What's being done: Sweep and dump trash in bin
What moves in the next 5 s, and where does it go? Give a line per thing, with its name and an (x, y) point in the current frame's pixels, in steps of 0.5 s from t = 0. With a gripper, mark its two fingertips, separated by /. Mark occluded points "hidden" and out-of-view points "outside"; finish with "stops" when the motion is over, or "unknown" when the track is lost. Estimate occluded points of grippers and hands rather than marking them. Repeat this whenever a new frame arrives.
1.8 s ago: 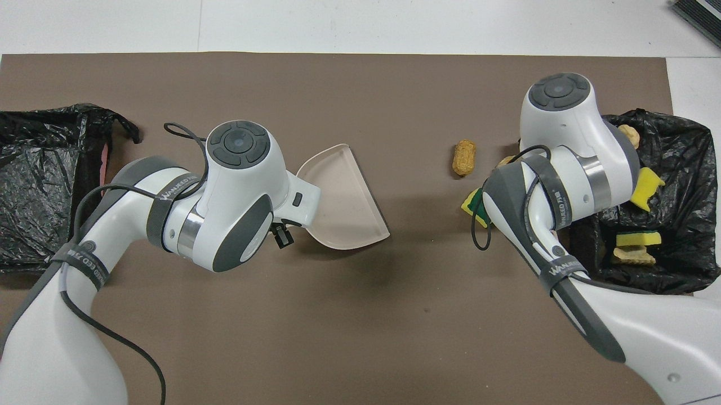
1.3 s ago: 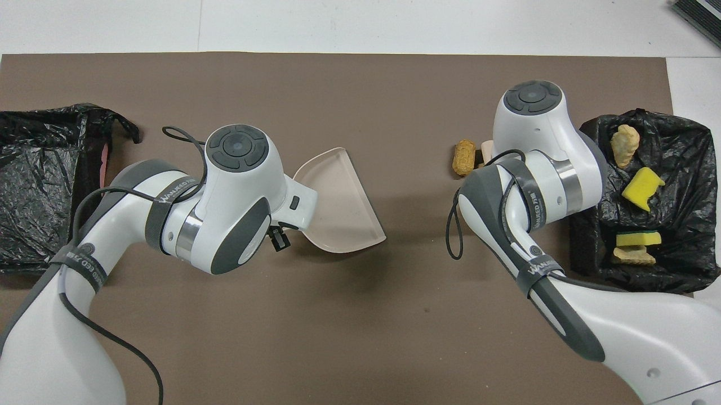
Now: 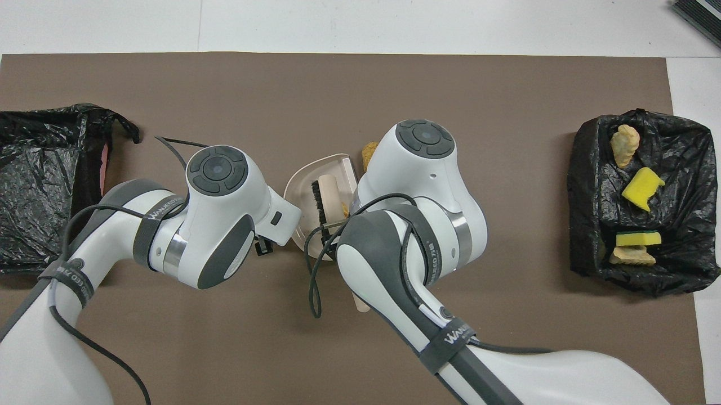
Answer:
beige dustpan: (312, 213) (312, 213) (314, 217) (313, 230) (309, 254) (309, 260) (309, 253) (308, 236) (307, 225) (304, 226) (299, 231)
beige hand brush: (342, 240) (383, 237) (460, 266) (445, 280) (417, 285) (385, 289) (368, 279) (395, 235) (423, 191) (421, 172) (413, 161)
small striped croissant: hidden (334, 219) (334, 226) (333, 238) (331, 261) (330, 268) (323, 268) (315, 258) (311, 247) (306, 246) (300, 251)
green and yellow sponge: hidden hidden (403, 243) (402, 243) (391, 241) (360, 242) (331, 238) (314, 225) (309, 214) (304, 214) (298, 218)
robot's left gripper: (265, 234)/(261, 221) (261, 232)/(258, 218) (261, 234)/(259, 220) (257, 254)/(254, 241) (256, 279)/(253, 266) (260, 286)/(256, 272) (260, 275)/(255, 261) (260, 269)/(254, 255) (257, 257)/(251, 244) (250, 260)/(243, 248) (246, 267)/(240, 254)
robot's right gripper: (354, 256)/(343, 258) (418, 262)/(406, 264) (470, 283)/(457, 284) (441, 307)/(429, 308) (423, 301)/(411, 302) (374, 312)/(362, 313) (367, 297)/(355, 299) (425, 240)/(412, 242) (442, 204)/(431, 208) (431, 185)/(421, 191) (414, 180)/(404, 185)

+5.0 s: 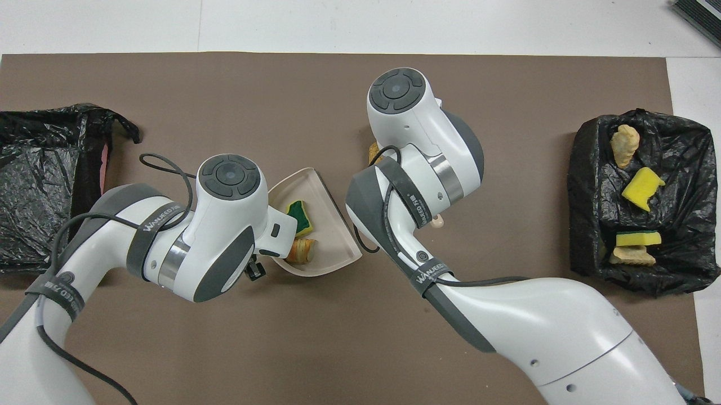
beige dustpan: (299, 231) (297, 233) (296, 233) (289, 231) (279, 214) (262, 191) (207, 177) (167, 179) (157, 179) (135, 176) (105, 173)
beige hand brush: (412, 161) (420, 156) (376, 192) (337, 225) hidden hidden hidden (339, 315) (336, 324) hidden (337, 327)
golden brown nugget: (379, 160) (373, 160) (337, 183) (298, 200) (285, 195) (276, 181) (221, 166) (184, 168) (174, 169) (154, 165) (126, 161)
small striped croissant: (300, 251) (299, 253) (294, 254) hidden hidden (269, 213) (212, 202) (173, 204) (164, 205) (142, 203) (113, 201)
green and yellow sponge: (297, 218) (297, 220) (294, 221) (280, 215) (269, 202) (254, 187) (198, 171) (159, 172) (149, 173) (127, 170) (98, 167)
robot's left gripper: (246, 267)/(240, 254) (246, 267)/(239, 255) (244, 268)/(237, 256) (246, 262)/(239, 250) (238, 241)/(233, 228) (194, 212)/(190, 199) (133, 205)/(130, 191) (92, 204)/(91, 189) (77, 206)/(76, 191) (47, 201)/(45, 185) (13, 203)/(12, 186)
robot's right gripper: (414, 180)/(404, 185) (436, 180)/(427, 186) (388, 208)/(379, 215) (342, 248)/(332, 254) (361, 235)/(349, 238) (387, 245)/(374, 246) (363, 300)/(350, 300) (344, 342)/(332, 342) (350, 342)/(332, 343) (380, 287)/(334, 294) (499, 217)/(446, 219)

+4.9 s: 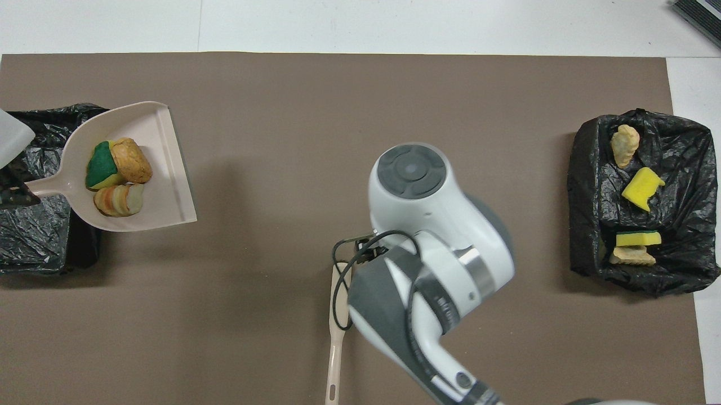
beige dustpan: (109, 171) (77, 175) (28, 173) (1, 174) (0, 175) hidden hidden hidden hidden (2, 197) (30, 196)
golden brown nugget: (131, 160) (99, 164) (37, 164) (2, 162) (34, 169) (61, 173) (62, 171) (62, 171) (62, 171) (62, 171) hidden
small striped croissant: (118, 199) (86, 204) hidden hidden (13, 197) (32, 215) (47, 230) stops
green and yellow sponge: (103, 165) (70, 169) hidden hidden hidden hidden hidden hidden hidden hidden hidden
robot's left gripper: (15, 202)/(13, 185) outside outside outside outside outside outside outside outside outside outside
robot's right gripper: (483, 222)/(430, 225) (611, 197)/(548, 187) (653, 206)/(588, 195) (655, 211)/(591, 199) stops

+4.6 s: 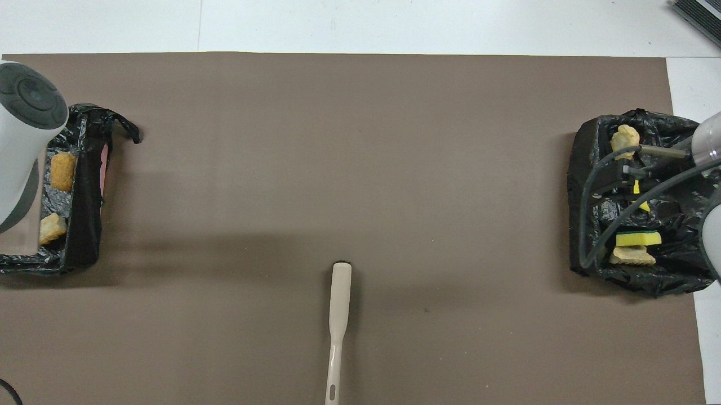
beige dustpan: (2, 197) (40, 196) (98, 184) (178, 167) (253, 165) (315, 159) (324, 150) (340, 160) stops
robot's left gripper: outside outside (70, 215)/(60, 200) (179, 225)/(165, 215) (289, 227)/(275, 223) (321, 207)/(306, 207) (337, 204)/(323, 206) (354, 197)/(324, 199) (307, 159)/(265, 168) (210, 165)/(160, 169) (118, 198)/(59, 194)

